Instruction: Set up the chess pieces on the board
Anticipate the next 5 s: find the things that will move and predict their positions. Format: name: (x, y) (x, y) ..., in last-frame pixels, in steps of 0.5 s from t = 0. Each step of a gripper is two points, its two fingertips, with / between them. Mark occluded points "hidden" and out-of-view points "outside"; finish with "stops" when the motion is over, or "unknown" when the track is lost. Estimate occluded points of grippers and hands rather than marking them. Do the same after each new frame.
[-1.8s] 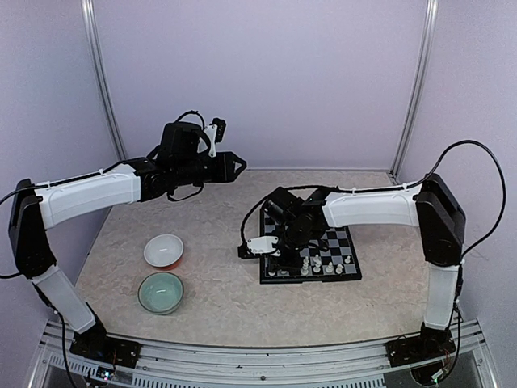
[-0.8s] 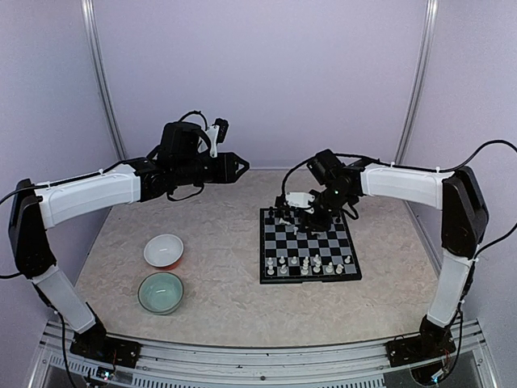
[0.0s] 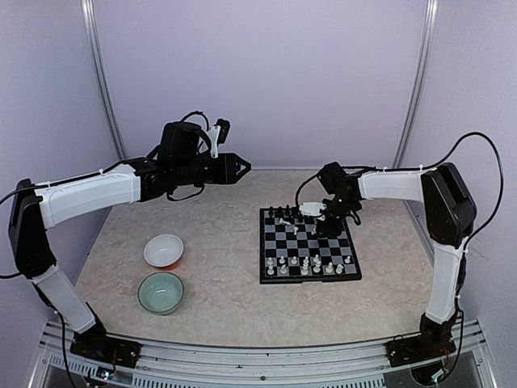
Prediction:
robot's left gripper: (240, 167)/(249, 167) (241, 168)/(250, 167) (242, 170)/(252, 170) (275, 199)/(285, 200) (310, 213)/(318, 214) (315, 218)/(320, 217) (319, 218)/(322, 218) (292, 234)/(295, 234) (283, 246)/(286, 247) (286, 231)/(295, 235) (253, 145)/(265, 147)
robot's right gripper: (319, 237)/(321, 226) (318, 237)/(319, 232) (320, 246)/(321, 242) (318, 228)/(319, 224) (322, 224)/(322, 220) (321, 222)/(322, 218) (322, 226)/(323, 216) (336, 218)/(339, 205) (336, 220)/(339, 208) (334, 226)/(336, 216) (302, 245)/(302, 236)

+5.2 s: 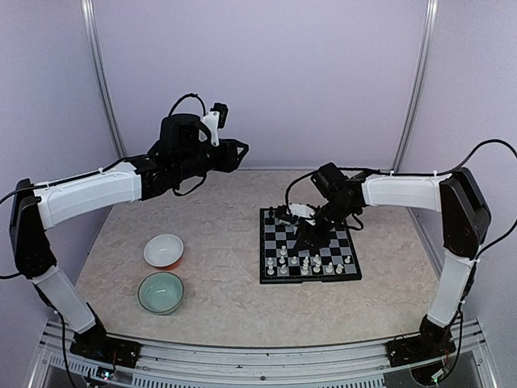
white chess rook: (284, 251) (284, 251) (284, 251) (298, 249) (337, 245) (354, 262) (354, 267) stops
robot's left gripper: (236, 147)/(248, 148) (234, 147)/(246, 146) (235, 146)/(246, 146) (235, 147)/(246, 146) (237, 147)/(248, 147) (240, 151)/(251, 151) (245, 156)/(256, 156) stops
robot's right gripper: (295, 250)/(296, 239) (285, 252)/(286, 241) (283, 251)/(283, 245) (285, 245)/(285, 243) (335, 235)/(336, 233) (358, 264)/(359, 262) (354, 265)/(354, 263) (351, 267)/(352, 263) (346, 244)/(348, 236) (313, 237)/(316, 229) (310, 238)/(313, 232)

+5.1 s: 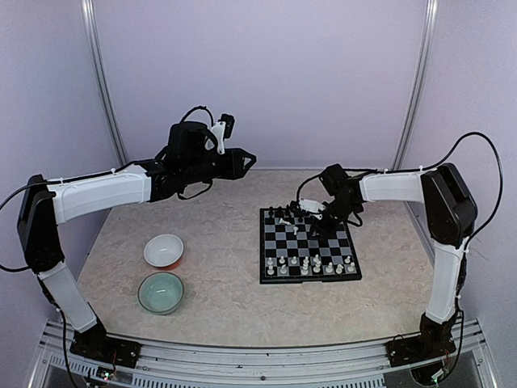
white chess pawn: (314, 235) (322, 240) (334, 252) (337, 258) stops
robot's right gripper: (310, 238)/(312, 233) (318, 239)/(319, 237) (331, 255)/(332, 254) (333, 259)/(333, 257) (329, 252)/(332, 244) (303, 227)/(305, 222) (294, 230)/(297, 225) (292, 232)/(296, 226) (296, 238)/(300, 230) (304, 244)/(308, 236) (313, 224)/(316, 218)

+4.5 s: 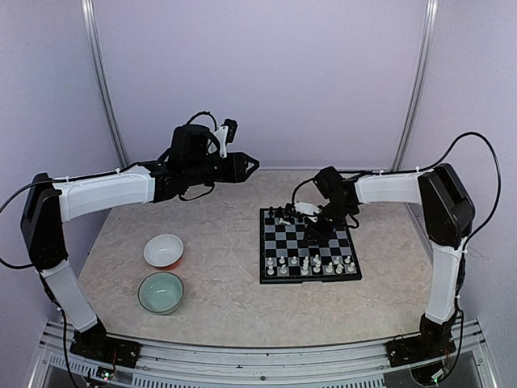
white chess pawn: hidden hidden (311, 224) hidden (312, 227) (306, 229) (303, 233) hidden hidden (171, 228) (180, 222)
robot's left gripper: (247, 165)/(258, 164) (248, 166)/(258, 166) (248, 166)/(259, 166) (249, 166)/(259, 166) (249, 167)/(260, 167) (249, 167)/(260, 167) (259, 173)/(271, 174) (264, 220)/(276, 223) (215, 188)/(230, 188) (166, 204)/(179, 202) (148, 218)/(162, 215)
robot's right gripper: (304, 244)/(308, 236) (313, 225)/(316, 219) (312, 224)/(316, 217) (313, 228)/(317, 221) (313, 230)/(315, 226) (312, 232)/(313, 229) (309, 234)/(309, 234) (314, 237)/(315, 236) (318, 221)/(320, 219) (327, 209)/(328, 206) (327, 211)/(328, 207)

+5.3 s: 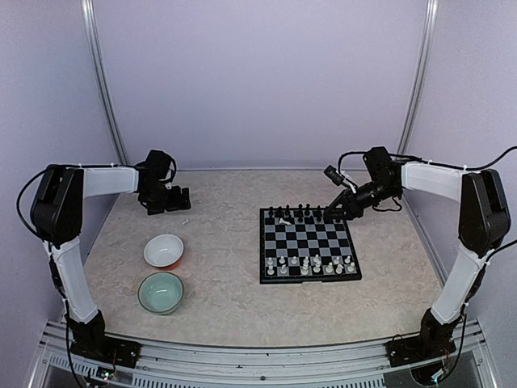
white chess pawn: (186, 221) hidden hidden hidden hidden hidden (251, 246) (259, 242) (267, 239) stops
robot's left gripper: (164, 211)/(190, 206) (179, 221)/(187, 220) (171, 233)/(179, 233) (178, 233)/(182, 233) (187, 230)/(190, 230) (224, 243)/(228, 245) (244, 247)/(248, 249) (257, 244)/(260, 247) (265, 239)/(269, 242) stops
robot's right gripper: (326, 216)/(327, 212) (326, 216)/(328, 213) (326, 217)/(328, 213) (326, 218)/(328, 215) (326, 220)/(328, 217) (325, 221)/(326, 218) (300, 237)/(300, 235) (276, 246)/(275, 245) (272, 246)/(270, 247) (272, 245)/(270, 246) (272, 241)/(270, 243)

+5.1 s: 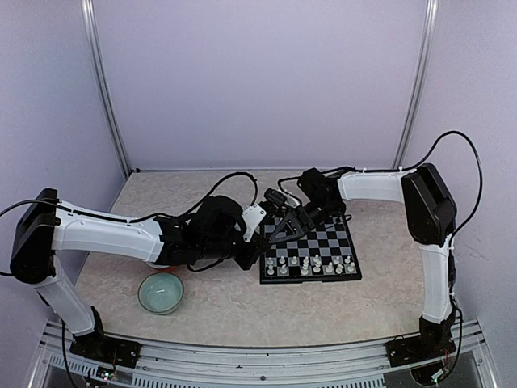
white chess pawn: (269, 242) (269, 242) hidden (294, 229) (312, 244) (322, 252) (324, 255) (325, 258) stops
robot's left gripper: (266, 243)/(269, 246) (265, 242)/(268, 245) (252, 227)/(276, 249) (231, 141)/(269, 159) (224, 172)/(256, 192) (216, 162)/(251, 179) (216, 163)/(251, 179) (216, 163)/(250, 179) (215, 162)/(250, 179) (257, 190)/(271, 197) (270, 214)/(283, 217)
robot's right gripper: (272, 240)/(270, 242) (271, 241)/(270, 242) (275, 243)/(275, 242) (298, 228)/(299, 227) (317, 244)/(317, 242) (328, 251)/(328, 249) (327, 254)/(327, 252) (329, 259)/(329, 257) (327, 259)/(330, 251) (353, 232)/(358, 225) (348, 227)/(352, 220)

